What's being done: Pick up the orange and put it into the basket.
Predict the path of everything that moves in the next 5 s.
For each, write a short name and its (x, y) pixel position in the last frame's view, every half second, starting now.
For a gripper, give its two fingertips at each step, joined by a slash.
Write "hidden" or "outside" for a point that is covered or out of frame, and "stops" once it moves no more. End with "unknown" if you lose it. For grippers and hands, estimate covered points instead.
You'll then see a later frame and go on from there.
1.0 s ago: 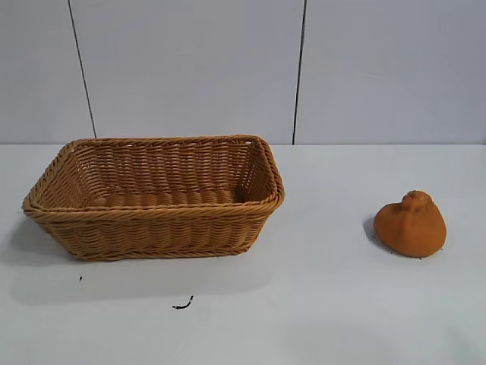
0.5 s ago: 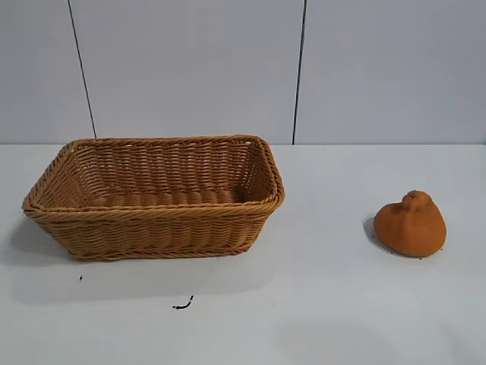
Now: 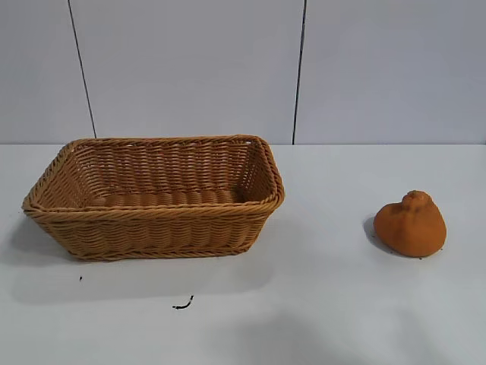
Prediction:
orange with knobby top: (410, 225) (410, 225) (410, 225) (411, 217) (411, 206) (388, 125) (291, 66) (194, 108) (180, 171) (191, 192) (192, 193)
black robot gripper: outside (479, 99)/(484, 103) (439, 157)/(484, 162) (420, 186)/(464, 185) (413, 198)/(436, 189) (384, 125)/(402, 116) (288, 66)/(305, 58) (191, 111)/(208, 103) (162, 171)/(201, 164) (163, 140)/(231, 134) (301, 107)/(370, 103)

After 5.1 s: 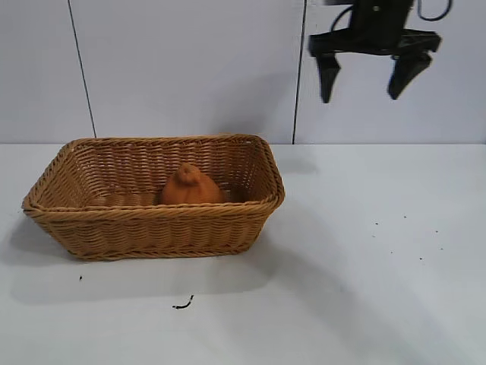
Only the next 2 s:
black robot gripper: (326, 103)/(394, 99) (395, 105)/(467, 111) (471, 132)/(484, 137) outside outside

